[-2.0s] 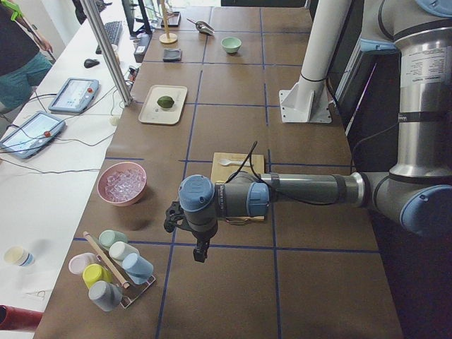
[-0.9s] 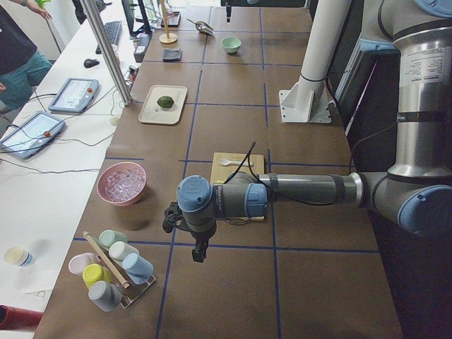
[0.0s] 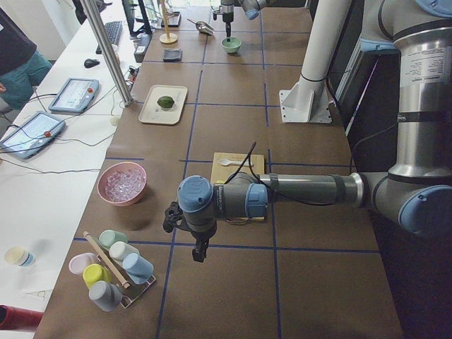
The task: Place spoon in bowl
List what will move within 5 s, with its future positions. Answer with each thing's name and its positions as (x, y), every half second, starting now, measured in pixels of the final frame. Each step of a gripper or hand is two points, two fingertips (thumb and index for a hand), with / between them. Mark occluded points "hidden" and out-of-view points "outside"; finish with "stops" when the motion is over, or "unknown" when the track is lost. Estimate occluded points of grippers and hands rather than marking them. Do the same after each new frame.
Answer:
green bowl: (231, 45) (230, 46) (226, 54) (220, 70) (225, 89) (228, 98) stops
green-handled grabber tool: hidden hidden hidden (35, 23) (30, 30) (27, 33) (28, 31) (28, 32) (25, 42) (24, 43) (23, 37)
hand on the right: outside outside outside (47, 26)/(47, 30) (39, 38)/(41, 42) (35, 41)/(39, 45) (35, 37)/(39, 40) (33, 39)/(39, 42) (27, 54)/(35, 58) (26, 56)/(35, 60) (29, 48)/(36, 52)
robot's left gripper: (203, 256)/(211, 230) (204, 257)/(212, 231) (205, 256)/(213, 230) (205, 256)/(213, 230) (206, 256)/(213, 230) (206, 257)/(214, 231) (202, 255)/(210, 229) (192, 246)/(201, 221) (186, 242)/(196, 217) (183, 231)/(194, 207) (194, 193)/(200, 173)
robot's right gripper: (231, 43)/(230, 38) (233, 43)/(233, 42) (226, 43)/(226, 43) (222, 63)/(222, 63) (231, 89)/(231, 89) (234, 94)/(234, 93) (227, 89)/(230, 84) (210, 59)/(212, 52) (210, 29)/(208, 23) (227, 9)/(225, 4) (233, 3)/outside

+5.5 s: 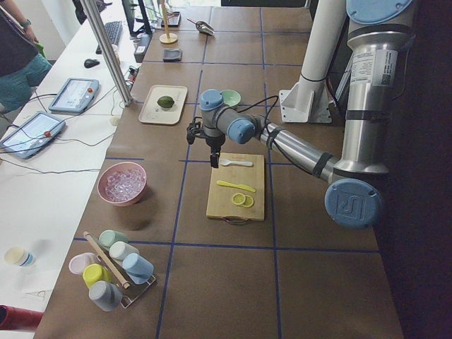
white spoon: (234, 163) (234, 163) (234, 163) (235, 163) (235, 162) (236, 161) (234, 150) (229, 127) (226, 107) (231, 103) (236, 99)
green-handled grabber tool: (23, 30) (27, 32) (32, 34) (37, 35) (36, 33) (36, 31) (37, 33) (39, 40) (42, 46) stops
hand on the right: (32, 40)/(37, 42) (32, 35)/(36, 37) (32, 30)/(36, 32) (32, 26)/(35, 27) (32, 27)/(36, 29) (33, 29)/(37, 31) (33, 31)/(37, 33) (33, 33)/(37, 35) (33, 34)/(38, 36) (34, 36)/(38, 38) (35, 37)/(39, 39)
robot's left gripper: (216, 168)/(218, 152) (230, 164)/(232, 150) (233, 168)/(235, 154) (234, 169)/(235, 159) (235, 168)/(236, 161) (237, 166)/(237, 163) (236, 156)/(237, 153) (229, 130)/(229, 127) (226, 108)/(227, 106) (228, 97)/(229, 95) (235, 97)/(236, 95)

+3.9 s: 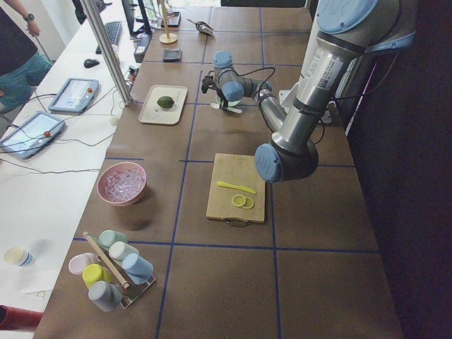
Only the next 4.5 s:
white spoon: (225, 108) (230, 104) (235, 99) (237, 97) (235, 98) (234, 99) hidden hidden hidden (233, 100)
green-handled grabber tool: (42, 46) (42, 47) (43, 49) (44, 49) (45, 49) (46, 49) (44, 39) (42, 40) (39, 49) (37, 59)
hand on the right: (32, 34)/(37, 36) (34, 36)/(38, 38) (35, 37)/(39, 39) (36, 38)/(40, 41) (37, 39)/(41, 41) (39, 39)/(43, 42) (43, 46)/(46, 48) stops
robot's left gripper: (226, 111)/(227, 109) (228, 98)/(228, 96) (235, 97)/(235, 95) (236, 100)/(237, 93) (231, 101)/(234, 89) (219, 107)/(222, 94) (207, 127)/(211, 113) (196, 163)/(203, 147) (201, 221)/(206, 198) (204, 241)/(208, 216)

